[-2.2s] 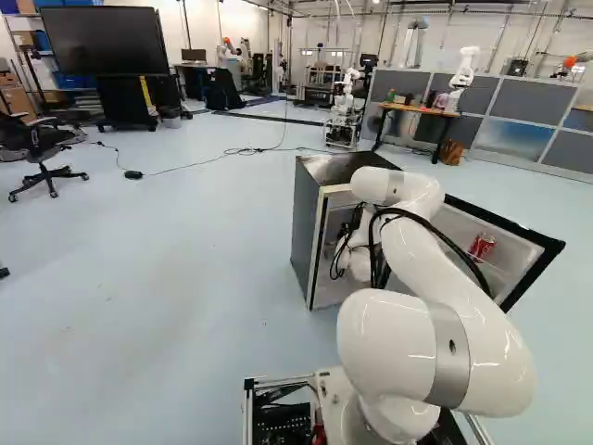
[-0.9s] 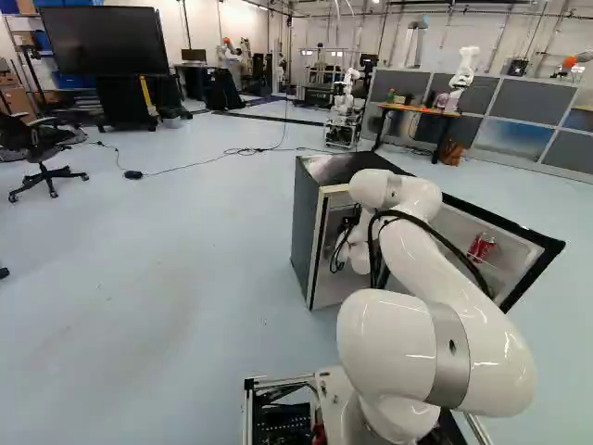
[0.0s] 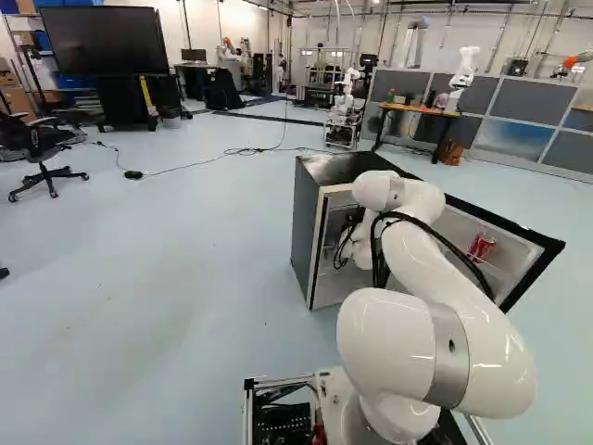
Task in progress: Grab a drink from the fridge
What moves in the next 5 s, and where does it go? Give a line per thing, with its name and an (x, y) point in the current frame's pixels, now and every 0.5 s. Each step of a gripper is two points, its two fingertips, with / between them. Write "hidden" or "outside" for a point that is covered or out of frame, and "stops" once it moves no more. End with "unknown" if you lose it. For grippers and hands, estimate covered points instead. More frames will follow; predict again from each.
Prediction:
robot's right gripper: (348, 221)/(374, 223) (349, 219)/(374, 221) (347, 219)/(372, 221) (347, 219)/(371, 220) (347, 218)/(371, 219) (355, 217)/(363, 217) (355, 217)/(364, 217) (357, 215)/(366, 216) (360, 221)/(369, 221) (357, 226)/(367, 227) (353, 227)/(363, 228)

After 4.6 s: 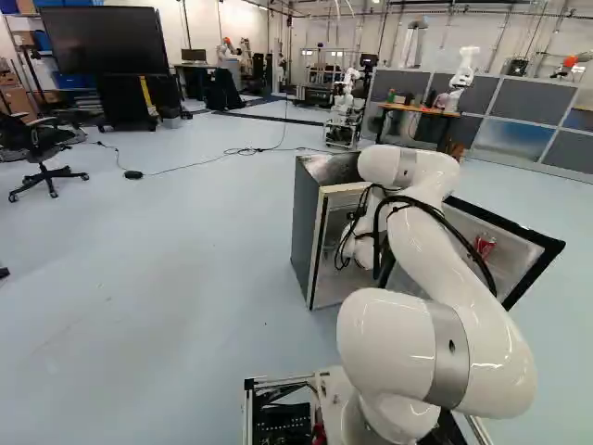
robot's right gripper: (356, 227)/(366, 227) (353, 228)/(363, 228) (351, 228)/(361, 228) (349, 229)/(360, 229) (348, 231)/(360, 231) (350, 232)/(362, 232) (353, 224)/(366, 223) (356, 211)/(369, 211) (358, 201)/(372, 200) (360, 191)/(374, 191) (359, 179)/(373, 178)

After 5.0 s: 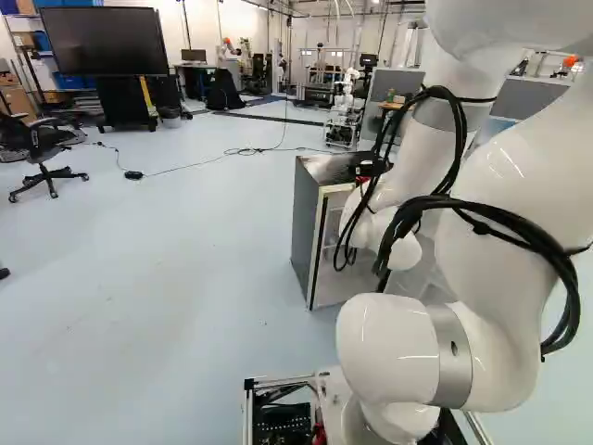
robot's right gripper: (359, 179)/(373, 178) (354, 172)/(367, 171) (346, 168)/(359, 167) (340, 171)/(352, 170) (337, 170)/(349, 170) (336, 172)/(348, 171) (331, 173)/(354, 172) (328, 179)/(364, 177) (338, 183)/(376, 182) (359, 186)/(399, 189) (364, 187)/(405, 190)

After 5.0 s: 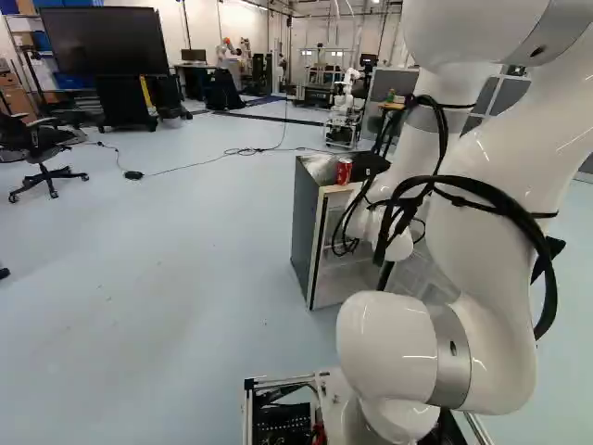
red soda can: (344, 172) (343, 171) (339, 170) (331, 168) (322, 166) stops
mini fridge door: (458, 263) (456, 263) (452, 261) (442, 258) (432, 256) stops
robot's right gripper: (364, 187)/(405, 190) (364, 187)/(405, 190) (364, 187)/(405, 190) (364, 187)/(405, 190) (364, 187)/(405, 190) (366, 183)/(407, 186) (376, 174)/(418, 178) (390, 170)/(432, 175) (402, 171)/(445, 177) (413, 173)/(456, 181) (422, 176)/(465, 185)

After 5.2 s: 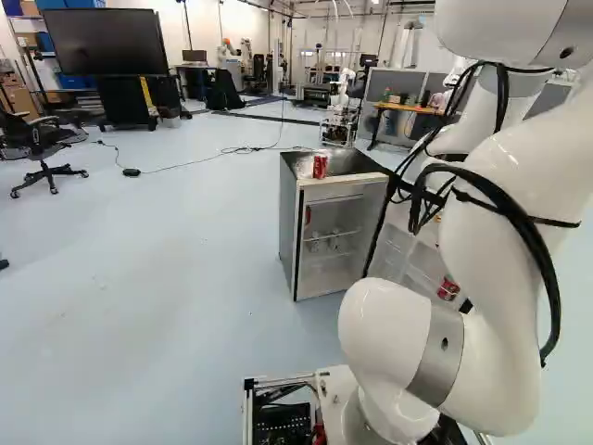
robot's right gripper: (426, 177)/(469, 187) (432, 179)/(474, 189) (432, 179)/(474, 190) (436, 179)/(477, 190) (438, 181)/(479, 192) (438, 188)/(477, 201) (440, 192)/(478, 205) (439, 200)/(476, 214) (437, 206)/(474, 221) stops

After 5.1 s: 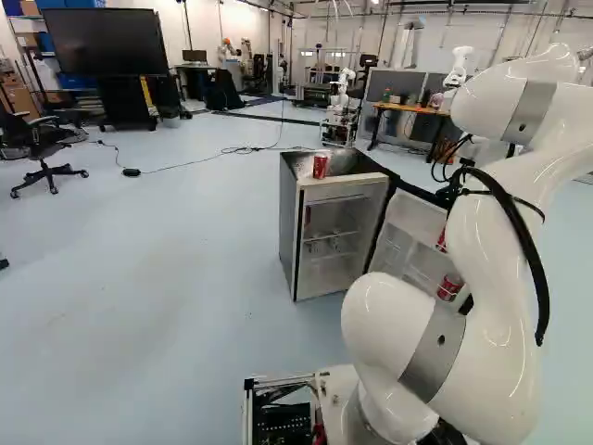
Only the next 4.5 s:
mini fridge door: (430, 255) (426, 257) (423, 258) (419, 259) (413, 260) (406, 261) (399, 261) (391, 261) (383, 261) (375, 260)
robot's right gripper: (437, 210)/(474, 225) (436, 212)/(474, 227) (436, 214)/(474, 230) (434, 217)/(473, 233) (431, 220)/(470, 237) (427, 223)/(467, 241) (422, 227)/(462, 246) (416, 231)/(457, 251) (407, 236)/(450, 256) (397, 242)/(440, 262)

